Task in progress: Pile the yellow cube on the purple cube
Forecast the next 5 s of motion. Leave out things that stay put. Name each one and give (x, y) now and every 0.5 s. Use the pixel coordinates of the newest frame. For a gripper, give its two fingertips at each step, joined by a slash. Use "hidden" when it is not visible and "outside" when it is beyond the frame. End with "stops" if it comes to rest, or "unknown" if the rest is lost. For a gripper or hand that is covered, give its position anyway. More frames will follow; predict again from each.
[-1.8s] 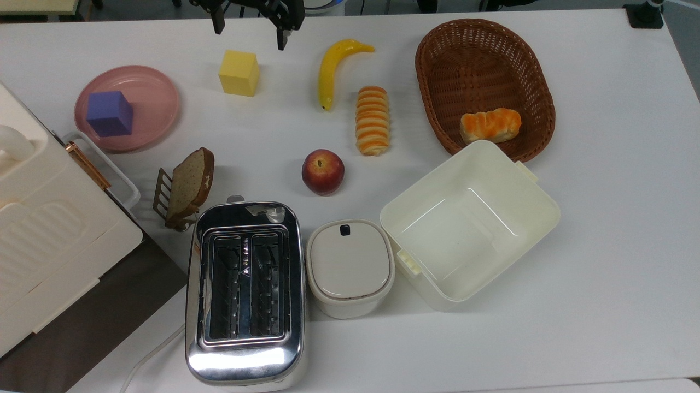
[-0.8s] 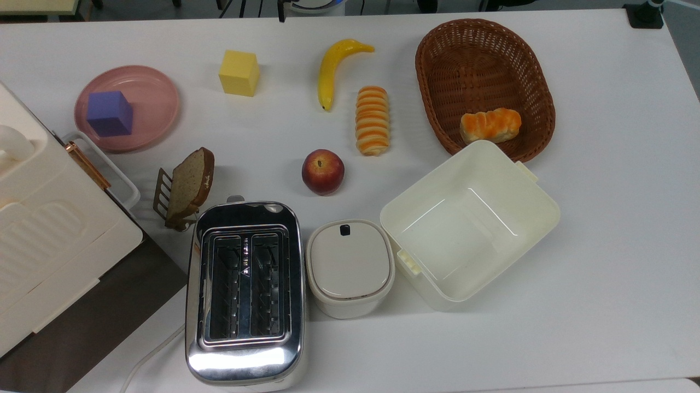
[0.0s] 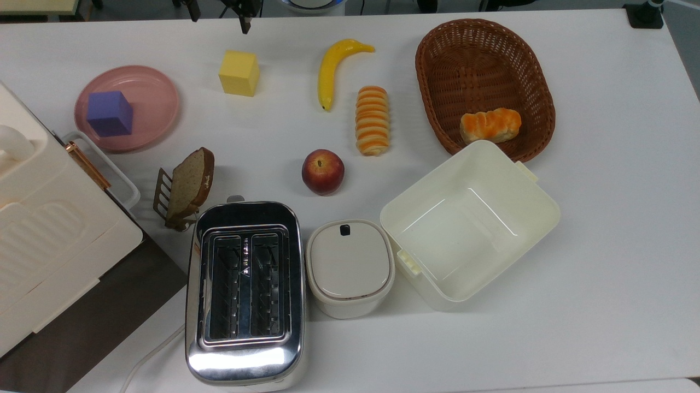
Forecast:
yellow cube: (240, 73) (240, 73) (240, 73) (240, 73) (240, 73) (238, 73) (233, 73) (219, 70) (192, 64) (146, 51) (117, 59)
gripper: (199, 20)/(245, 31) (195, 23)/(238, 34) (206, 33)/(248, 43) (213, 56)/(255, 66) (213, 60)/(254, 70) (212, 64)/(253, 74) (219, 69)/(243, 75) (214, 68)/(237, 74) (180, 57)/(203, 66) (133, 42)/(155, 53) (102, 44)/(122, 58)

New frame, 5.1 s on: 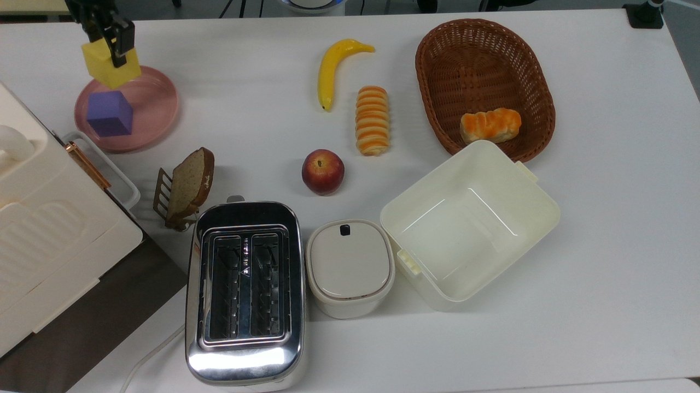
yellow cube: (112, 63) (102, 75) (97, 76) (96, 80) (94, 77) (96, 77) (94, 78) (92, 84) (93, 87) (97, 94) (97, 92)
gripper: (100, 51)/(119, 66) (91, 63)/(110, 78) (87, 62)/(105, 78) (86, 66)/(103, 82) (84, 68)/(101, 85) (84, 60)/(103, 77) (84, 63)/(102, 80) (82, 71)/(99, 88) (82, 72)/(100, 90) (78, 67)/(110, 96) (93, 63)/(131, 89)

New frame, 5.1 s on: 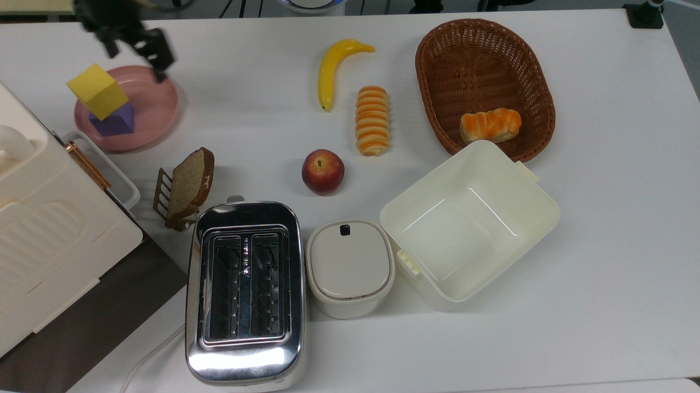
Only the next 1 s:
gripper: (117, 58)/(161, 81) (210, 54)/(264, 69) (232, 31)/(288, 44)

